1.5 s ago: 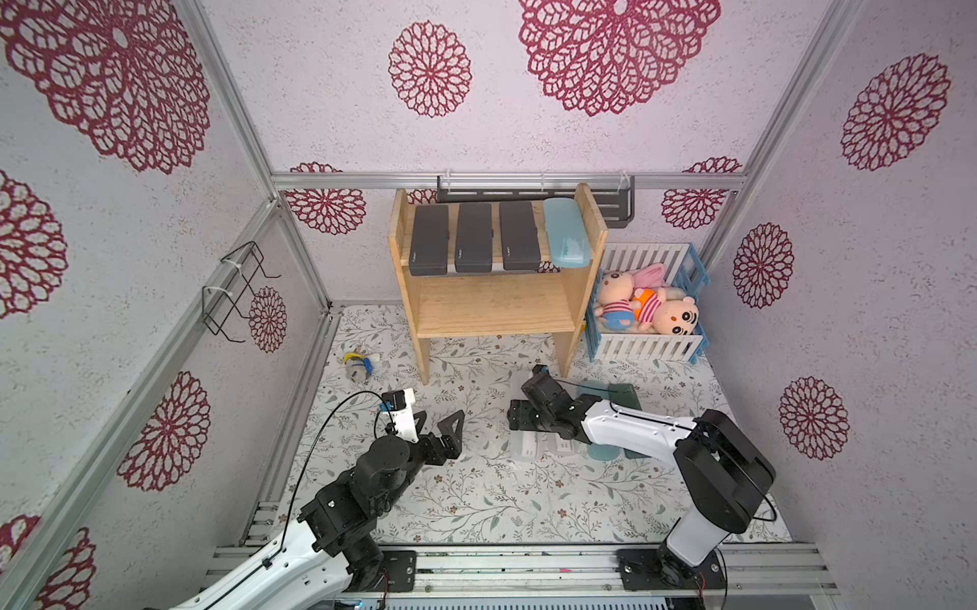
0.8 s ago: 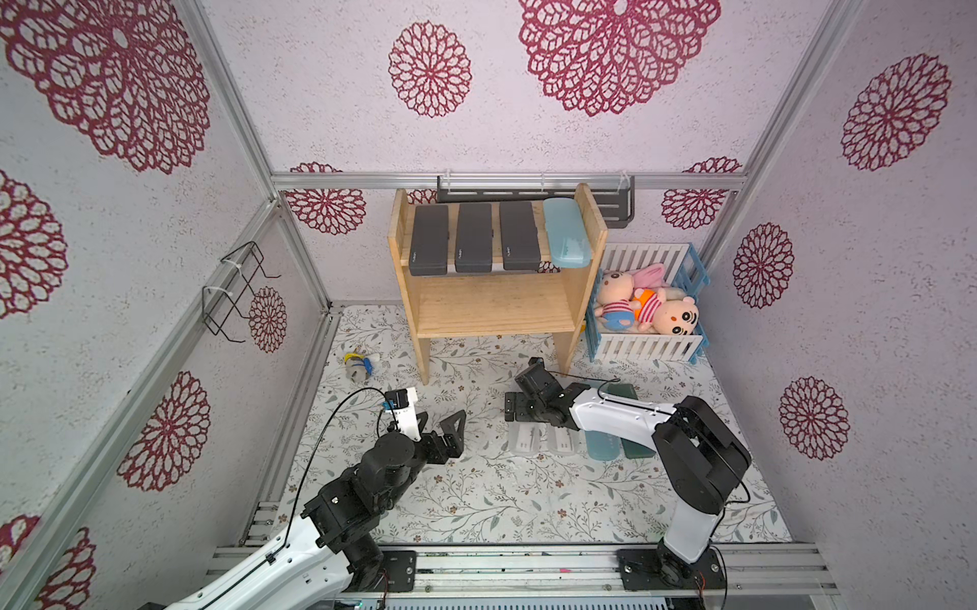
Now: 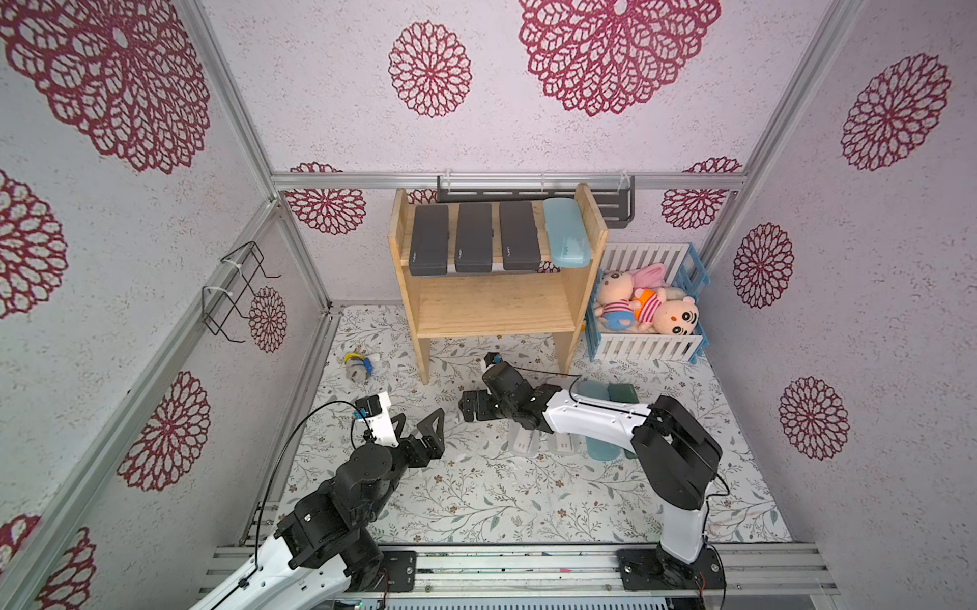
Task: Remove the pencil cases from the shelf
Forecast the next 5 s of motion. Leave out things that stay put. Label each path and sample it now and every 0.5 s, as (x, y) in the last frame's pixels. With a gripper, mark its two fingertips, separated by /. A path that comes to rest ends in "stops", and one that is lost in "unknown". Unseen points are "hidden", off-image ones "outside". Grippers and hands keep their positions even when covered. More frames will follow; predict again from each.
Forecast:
robot's left gripper: (404, 417)/(443, 412) (400, 421)/(439, 416) (401, 421)/(440, 416) (427, 410)/(463, 406) (461, 361)/(488, 355) (385, 310)/(399, 285) (404, 304)/(416, 276) (409, 289)/(417, 261) (417, 286)/(424, 256) (417, 280)/(423, 253) (418, 270)/(422, 253)
robot's right gripper: (461, 404)/(495, 401) (473, 421)/(507, 418) (483, 419)/(517, 418) (487, 382)/(523, 381) (582, 367)/(617, 377) (577, 368)/(611, 377) (574, 357)/(608, 365) (574, 337)/(608, 345) stops

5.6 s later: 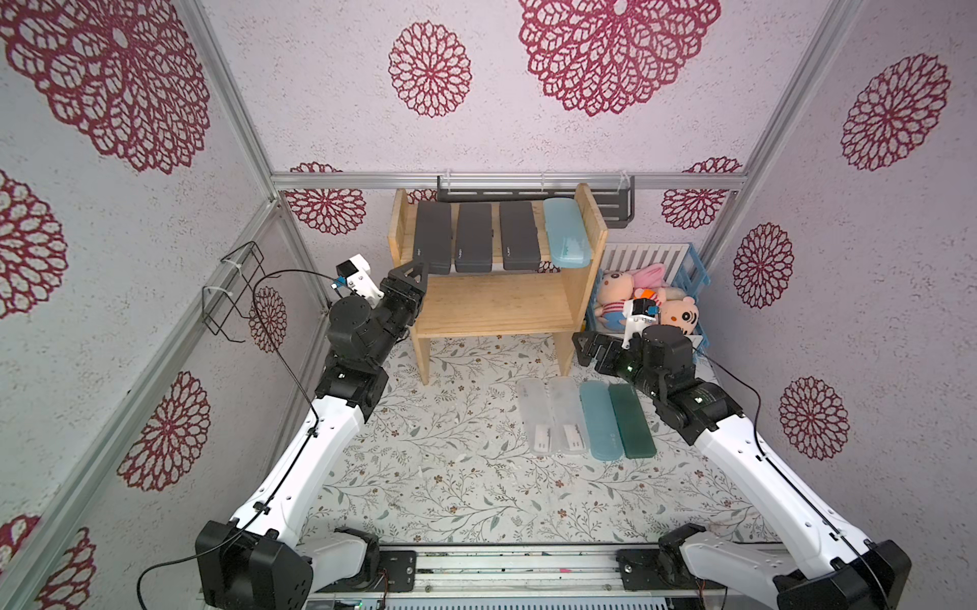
dark grey pencil case: (433, 236) (432, 235) (398, 259) (391, 317) (391, 331) (394, 343) (402, 353) (438, 379) (486, 408) (500, 413) (507, 417)
robot's left gripper: (421, 265)/(422, 260) (418, 270)/(418, 268) (382, 323)/(385, 325) (369, 387)/(373, 390) (372, 394)/(377, 396) (372, 398)/(377, 400) (356, 393)/(388, 406) (339, 390)/(381, 397) (368, 384)/(402, 382) stops
robot's right gripper: (574, 336)/(609, 344) (578, 334)/(613, 342) (554, 336)/(580, 328) (426, 361)/(459, 346) (387, 342)/(424, 331) (372, 344)/(412, 336) (373, 343)/(406, 337) (480, 394)/(508, 389) (481, 410)/(509, 405) (483, 411)/(510, 407) (494, 418)/(520, 414)

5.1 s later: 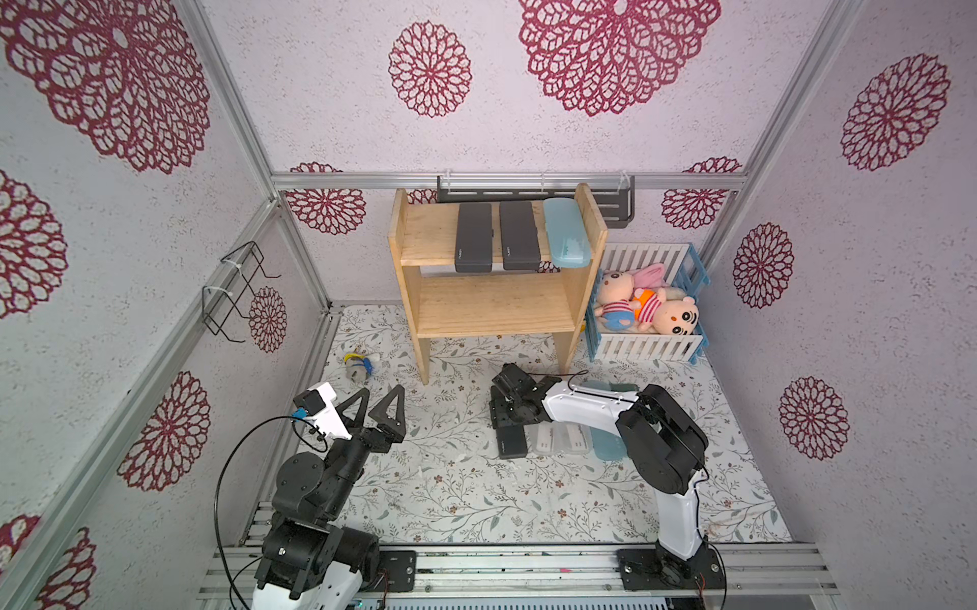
dark grey pencil case: (508, 418) (515, 418) (518, 419) (518, 419) (518, 419) (518, 419) (525, 419) stops
robot's left gripper: (367, 390)/(402, 387) (368, 390)/(402, 387) (365, 391)/(399, 385) (371, 370)/(400, 362) (360, 362)/(390, 350) (359, 368)/(390, 354) (376, 361)/(402, 345) (409, 319)/(421, 301) (444, 293)/(455, 268) (452, 277)/(463, 250) (452, 275)/(461, 250)
robot's right gripper: (494, 418)/(521, 414) (499, 415)/(526, 413) (501, 415)/(536, 412) (496, 385)/(532, 383) (459, 406)/(493, 401) (462, 417)/(496, 414) (471, 418)/(505, 414) (477, 393)/(514, 389) (521, 393)/(557, 391) (547, 394)/(584, 395) (546, 390)/(583, 391)

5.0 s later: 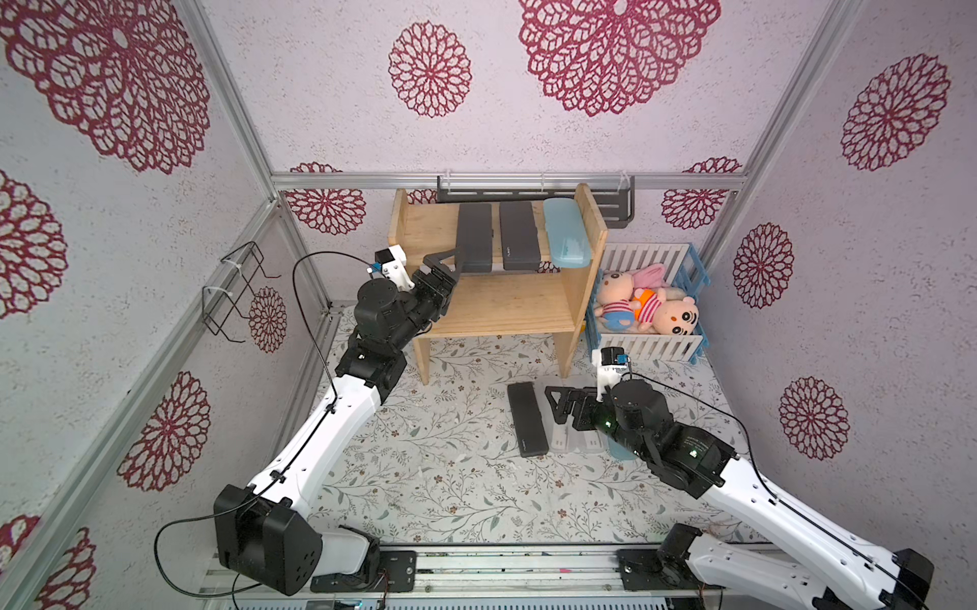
dark grey pencil case: (475, 236) (475, 236) (475, 236) (475, 236) (475, 233) (463, 247) (402, 327) (394, 350) (400, 361) (474, 414) (491, 423)
robot's left gripper: (451, 274)/(460, 249) (455, 274)/(462, 252) (456, 263)/(462, 241) (463, 265)/(469, 248) (464, 260)/(466, 253) (452, 283)/(453, 282) (392, 378)/(395, 380) (385, 396)/(388, 398) (365, 395)/(398, 407) (347, 394)/(387, 393) (364, 390)/(402, 386)
robot's right gripper: (546, 390)/(583, 391) (542, 393)/(579, 393) (539, 395)/(576, 394) (541, 394)/(578, 393) (543, 393)/(580, 392) (542, 376)/(579, 373) (441, 348)/(476, 334) (372, 352)/(413, 336) (378, 357)/(412, 346) (469, 416)/(497, 410) (473, 421)/(501, 417)

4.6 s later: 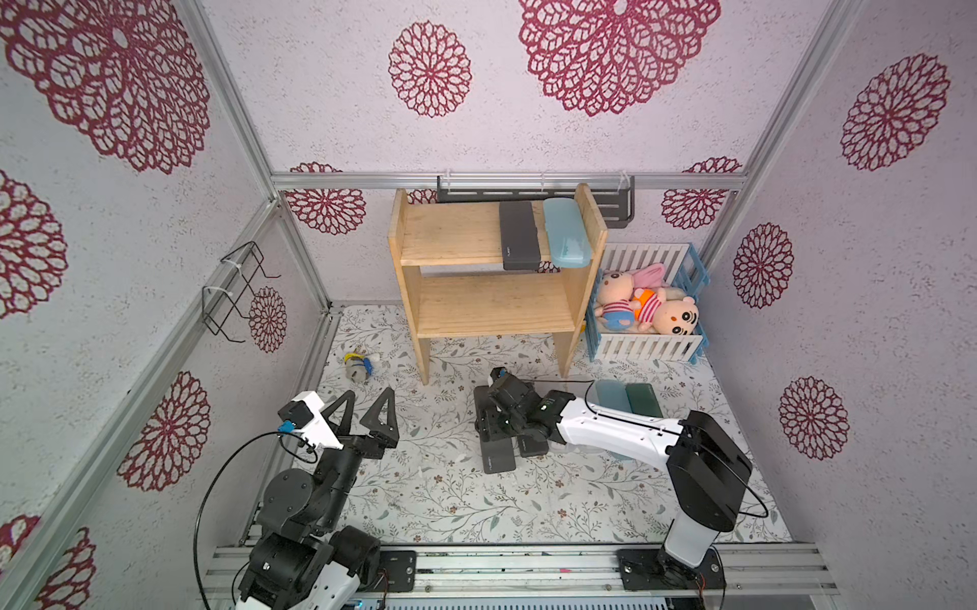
robot's left gripper: (354, 392)/(393, 390) (364, 391)/(401, 387) (358, 393)/(395, 390) (358, 392)/(396, 387) (357, 386)/(394, 381) (354, 385)/(389, 381) (373, 356)/(395, 348) (456, 296)/(474, 272) (483, 283)/(500, 254) (491, 276)/(508, 246) (499, 270)/(514, 242)
robot's right gripper: (476, 426)/(504, 421) (475, 418)/(502, 415) (477, 415)/(507, 412) (451, 406)/(487, 399) (431, 422)/(466, 414) (444, 427)/(478, 419) (468, 384)/(502, 377) (571, 381)/(608, 383) (579, 385)/(616, 390) (580, 380)/(617, 385) (582, 378)/(620, 383)

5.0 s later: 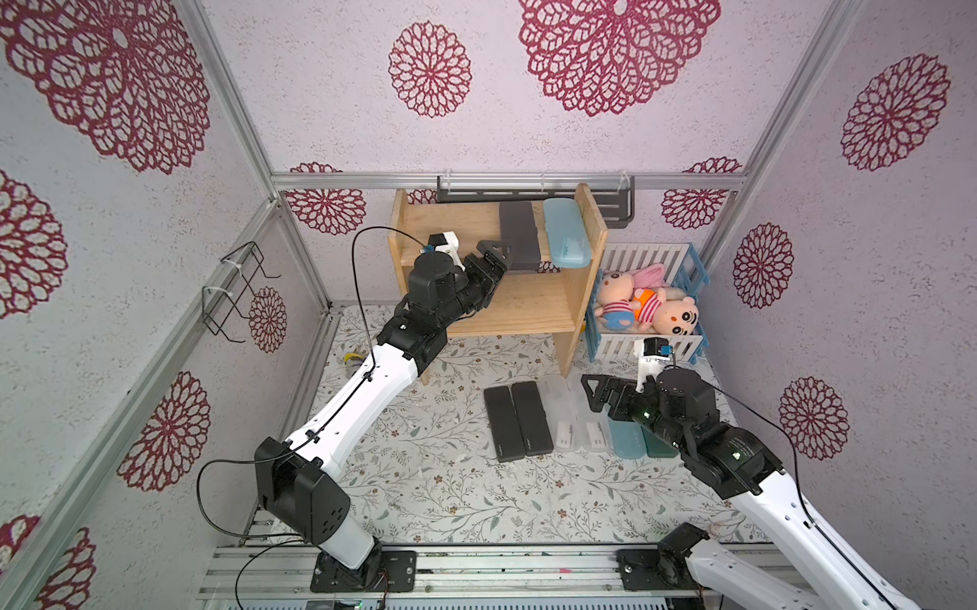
dark grey pencil case: (519, 235) (519, 235) (519, 235) (519, 235) (519, 235) (522, 232) (525, 229) (522, 232) (496, 241) (479, 258) (453, 296)
robot's left gripper: (499, 270)/(514, 242) (509, 267)/(520, 245) (503, 266)/(513, 248) (503, 261)/(510, 249) (502, 262)/(509, 252) (504, 259)/(508, 251) (505, 255)/(507, 252) (500, 261)/(502, 258) (473, 275)/(474, 273) (452, 298)/(454, 298) (406, 366)/(409, 368)
robot's right gripper: (582, 378)/(620, 383) (586, 382)/(624, 387) (589, 377)/(627, 383) (587, 377)/(625, 382) (586, 373)/(623, 379) (586, 373)/(624, 379) (586, 373)/(624, 379) (585, 373)/(622, 379) (582, 366)/(619, 371) (537, 345)/(568, 343) (451, 332)/(485, 325)

